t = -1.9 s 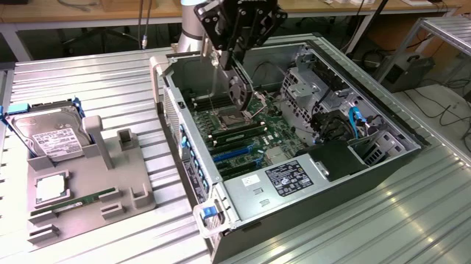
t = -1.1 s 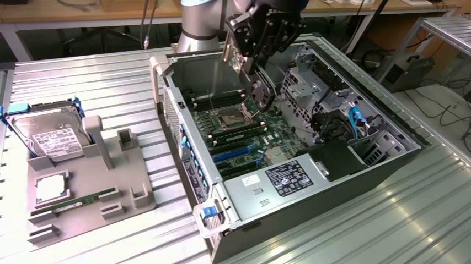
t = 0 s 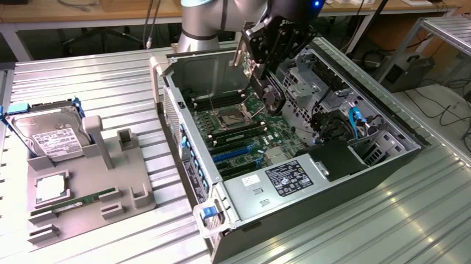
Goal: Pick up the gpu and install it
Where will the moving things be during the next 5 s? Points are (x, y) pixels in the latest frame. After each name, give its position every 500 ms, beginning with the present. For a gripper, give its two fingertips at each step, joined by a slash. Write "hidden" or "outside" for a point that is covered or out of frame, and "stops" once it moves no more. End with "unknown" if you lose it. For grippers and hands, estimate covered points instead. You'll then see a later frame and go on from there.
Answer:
gripper: (267, 75)/(260, 77) (267, 75)/(260, 77) (267, 75)/(260, 77) (267, 75)/(260, 77) (276, 74)/(269, 75) (276, 75)/(269, 77) (275, 76)/(269, 79) (274, 77)/(269, 80) (273, 78)/(268, 82) stops

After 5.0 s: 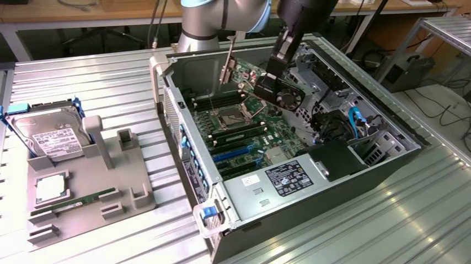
graphics card with black fan: (263, 83) (261, 84) (260, 86) (259, 89) (258, 92) (258, 95) (257, 98) (255, 102) (249, 109) (244, 115) (240, 121)
gripper: (271, 80)/(268, 85) (270, 82)/(268, 87) (269, 83)/(268, 89) (268, 86)/(268, 91) (267, 87)/(268, 93) (266, 89)/(268, 95) (266, 92)/(269, 98) (265, 95)/(269, 101) (255, 103)/(259, 108) (250, 110)/(254, 115) (245, 116)/(248, 122)

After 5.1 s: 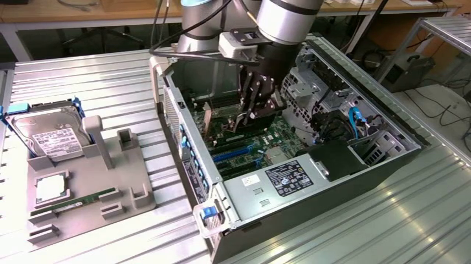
graphics card with black fan: (239, 122) (238, 125) (237, 128) (235, 131) (235, 132) (235, 133) (233, 136) (233, 138) (232, 139) stops
gripper: (244, 117)/(248, 123) (243, 120)/(246, 126) (241, 124)/(245, 130) (241, 125)/(245, 131) (241, 126)/(245, 131) (240, 128)/(244, 134) (239, 130)/(243, 136) (238, 131)/(242, 137) (237, 133)/(240, 139) (236, 135)/(239, 141) (235, 138)/(238, 144)

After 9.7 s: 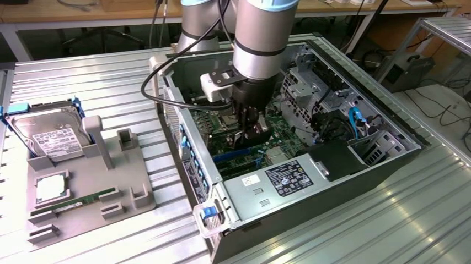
gripper: (242, 135)/(245, 141) (240, 136)/(243, 142) (238, 136)/(241, 142) (237, 137)/(240, 143) (236, 138)/(239, 144) (236, 138)/(239, 144) (235, 139)/(238, 144) (234, 140)/(237, 146) stops

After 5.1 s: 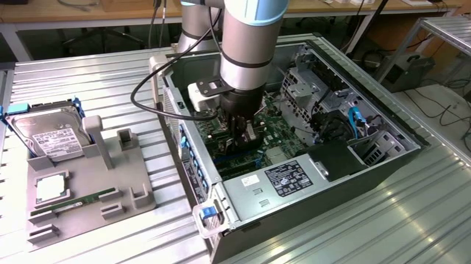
gripper: (231, 143)/(234, 148) (231, 143)/(234, 149) (231, 143)/(234, 149) (231, 142)/(234, 149) (230, 139)/(236, 149) (232, 132)/(238, 143) (233, 131)/(237, 138) (235, 134)/(235, 134) (234, 135)/(234, 135) (232, 135)/(232, 135) (231, 138)/(231, 138)

